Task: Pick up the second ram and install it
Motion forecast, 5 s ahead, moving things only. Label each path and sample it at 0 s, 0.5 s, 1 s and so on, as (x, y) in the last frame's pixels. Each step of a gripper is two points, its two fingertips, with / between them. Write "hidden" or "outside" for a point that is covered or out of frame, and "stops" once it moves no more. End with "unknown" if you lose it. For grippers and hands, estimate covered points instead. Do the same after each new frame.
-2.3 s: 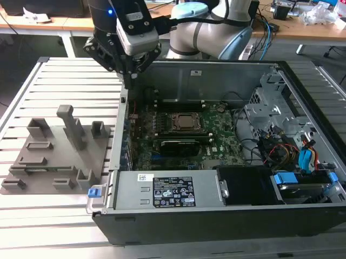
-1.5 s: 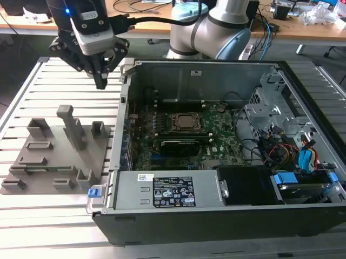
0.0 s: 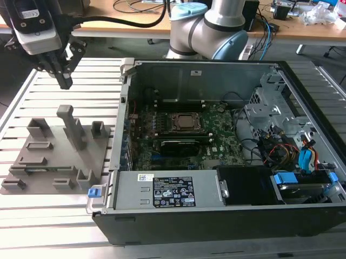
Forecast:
gripper: (67, 96)/(67, 96) (57, 96)/(57, 96) (46, 97)/(46, 97) (38, 97)/(38, 97) (32, 101)/(32, 101) (23, 107)/(23, 107) (18, 109)/(17, 109) stops

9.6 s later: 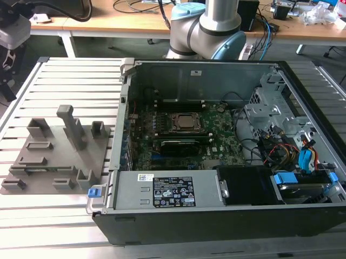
gripper: (14, 109)/(13, 109) (13, 109)/(13, 109) (13, 109)/(13, 109) (12, 110)/(12, 110) (11, 110)/(11, 110) (11, 110)/(11, 110) (10, 111)/(10, 111) (10, 111)/(10, 111) (10, 111)/(10, 111) (13, 106)/(7, 116) (14, 107)/(7, 117)

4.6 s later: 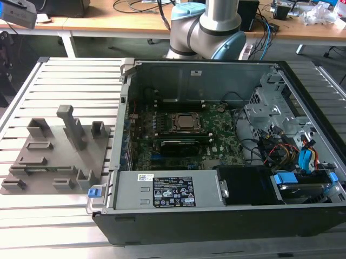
gripper: (13, 106)/(7, 116) (14, 107)/(8, 118) (16, 111)/(10, 121) (18, 113)/(12, 124) (19, 115)/(13, 126) (21, 117)/(15, 128) (22, 120)/(17, 130) (24, 122)/(18, 132) (25, 123)/(19, 134) (26, 125)/(20, 135) (27, 127)/(22, 138)

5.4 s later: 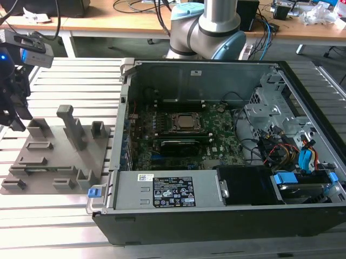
gripper: (28, 129)/(23, 139) (29, 130)/(24, 141) (31, 133)/(26, 143) (32, 134)/(27, 144) (33, 135)/(28, 146) (34, 138)/(29, 148) (36, 140)/(31, 150) (36, 143)/(32, 153) (36, 147)/(31, 157) (37, 150)/(32, 160) (38, 153)/(34, 163)

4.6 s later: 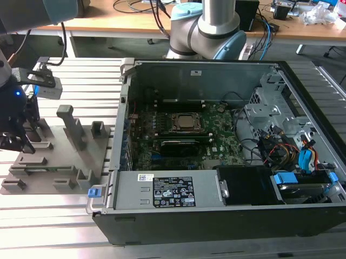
gripper: (37, 150)/(32, 160) (38, 153)/(34, 163) (39, 158)/(36, 168) (41, 164)/(37, 174) (43, 168)/(40, 178) (45, 170)/(41, 180) (46, 172)/(42, 181) (46, 172)/(42, 182) (49, 172)/(45, 182) (46, 172)/(42, 182) (45, 176)/(44, 177)

